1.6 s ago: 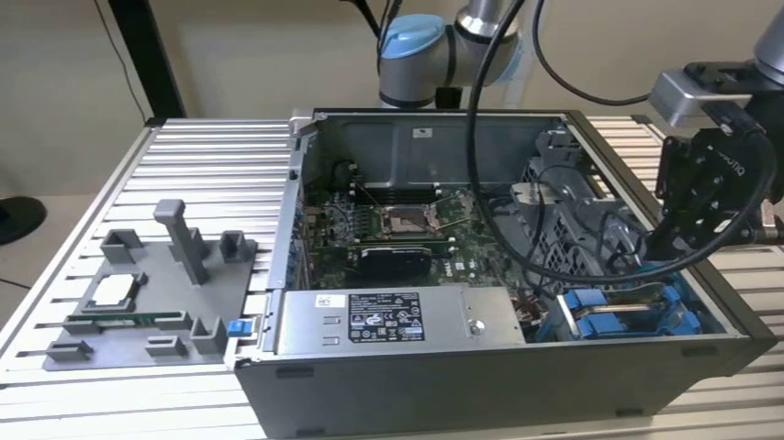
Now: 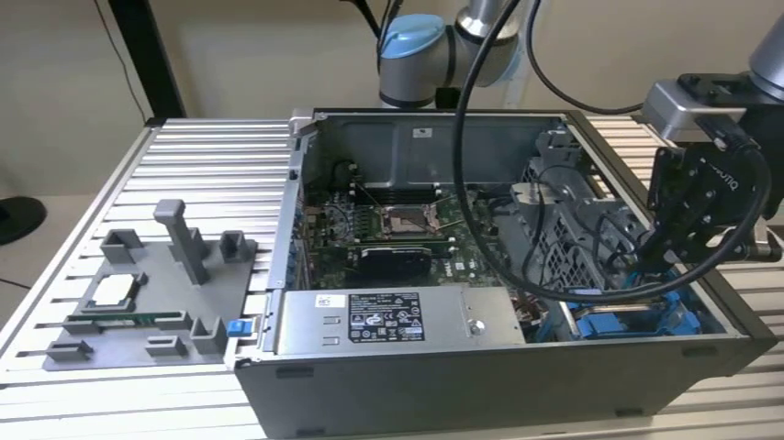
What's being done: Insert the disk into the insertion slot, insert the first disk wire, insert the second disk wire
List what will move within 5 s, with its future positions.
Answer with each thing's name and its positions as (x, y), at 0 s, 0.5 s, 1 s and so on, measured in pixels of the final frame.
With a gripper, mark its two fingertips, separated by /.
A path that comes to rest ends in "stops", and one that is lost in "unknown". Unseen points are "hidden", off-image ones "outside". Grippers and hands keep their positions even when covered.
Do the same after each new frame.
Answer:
black disk cable: (622, 254) (622, 254) (621, 254) (620, 254) (620, 254) (620, 254) (620, 254) (624, 253) (630, 251) (635, 249) (639, 247)

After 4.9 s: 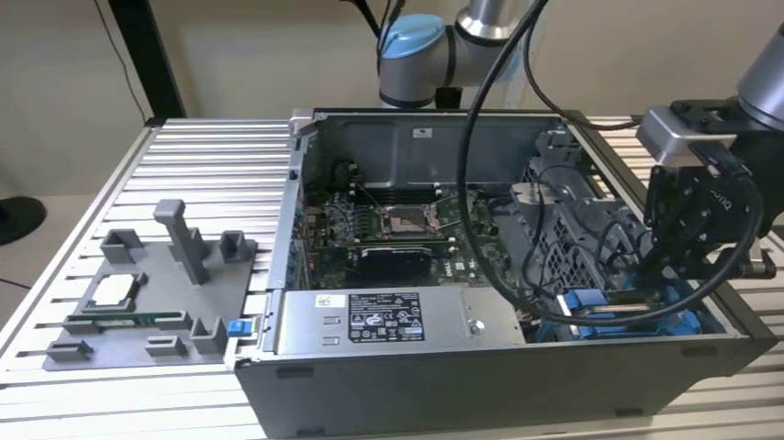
gripper: (651, 276)/(651, 276) (650, 279)/(650, 279) (650, 280)/(650, 280) (649, 281)/(649, 281) (649, 282)/(649, 282) (648, 283)/(648, 283) (646, 285)/(646, 285) (644, 288)/(644, 288) (632, 245)/(677, 315) (637, 237)/(684, 308) (644, 227)/(693, 298)

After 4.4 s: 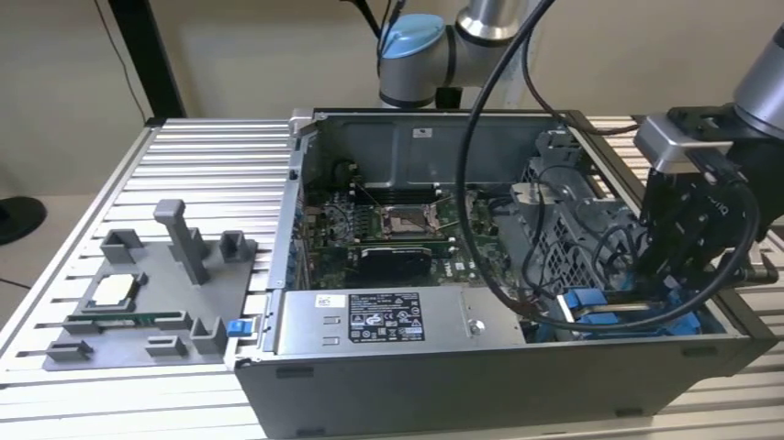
gripper: (636, 239)/(682, 309) (643, 229)/(691, 300) (649, 220)/(700, 291) (653, 214)/(705, 286) (655, 211)/(708, 283) (658, 211)/(712, 282) (667, 209)/(723, 279) (678, 208)/(736, 278) (683, 208)/(743, 278) stops

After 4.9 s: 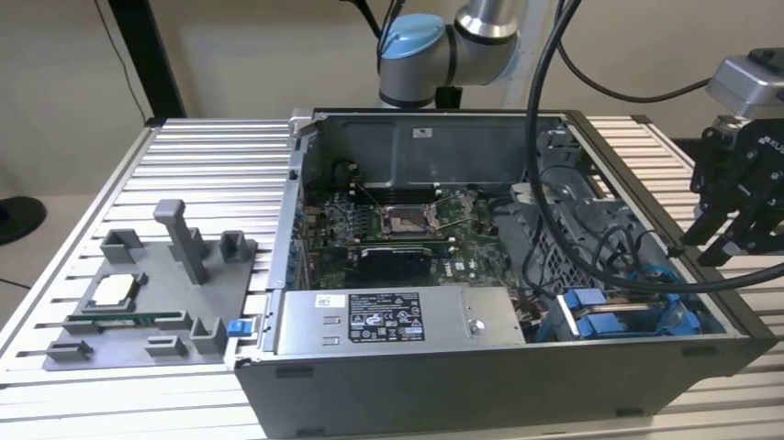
black disk cable: (646, 242) (646, 242) (646, 242) (646, 242) (646, 242) (646, 242) (646, 242) (645, 240) (643, 238) (637, 234) (630, 233)
gripper: (683, 208)/(743, 278) (682, 208)/(742, 278) (679, 208)/(738, 278) (676, 205)/(733, 276) (672, 204)/(728, 275) (668, 204)/(724, 275) (665, 204)/(720, 275) (662, 205)/(715, 276) (671, 221)/(695, 252) (665, 234)/(665, 234) (659, 227)/(659, 227)

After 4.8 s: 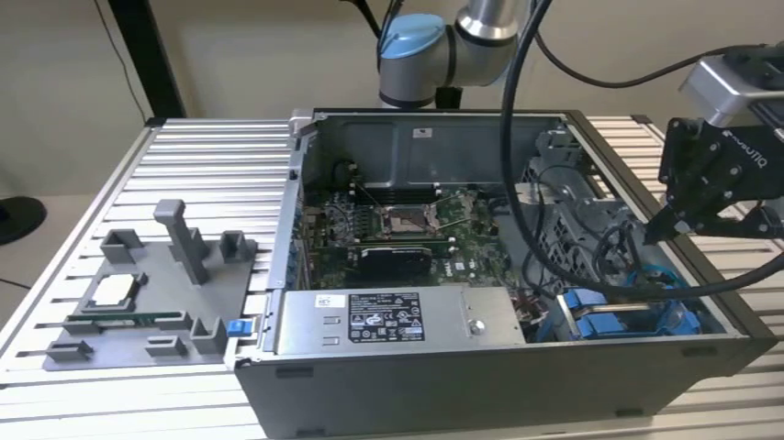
black disk cable: (632, 233) (626, 233) (618, 233) (608, 237) (605, 247) (606, 257) (607, 264) (605, 262) (604, 260) stops
gripper: (659, 232)/(659, 232) (655, 224)/(655, 224) (639, 225)/(639, 225) (622, 231)/(622, 231) (620, 245)/(620, 245) (627, 268)/(627, 268) (627, 278)/(627, 278) (628, 280)/(628, 280) (630, 275)/(630, 275) (628, 266)/(628, 266) (628, 260)/(628, 260)

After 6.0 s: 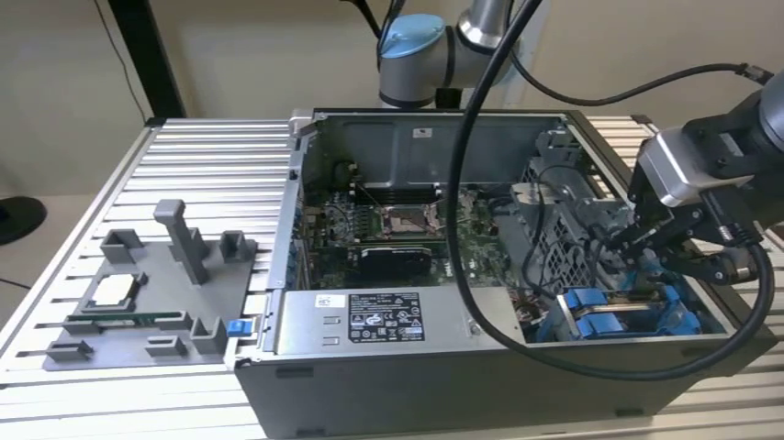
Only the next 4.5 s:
gripper: (629, 244)/(629, 244) (620, 191)/(660, 273) (623, 182)/(664, 264) (627, 179)/(668, 262) (634, 183)/(676, 267) (644, 189)/(688, 274) (654, 194)/(699, 281) (662, 202)/(710, 288) (667, 206)/(714, 292) (666, 210)/(709, 295)

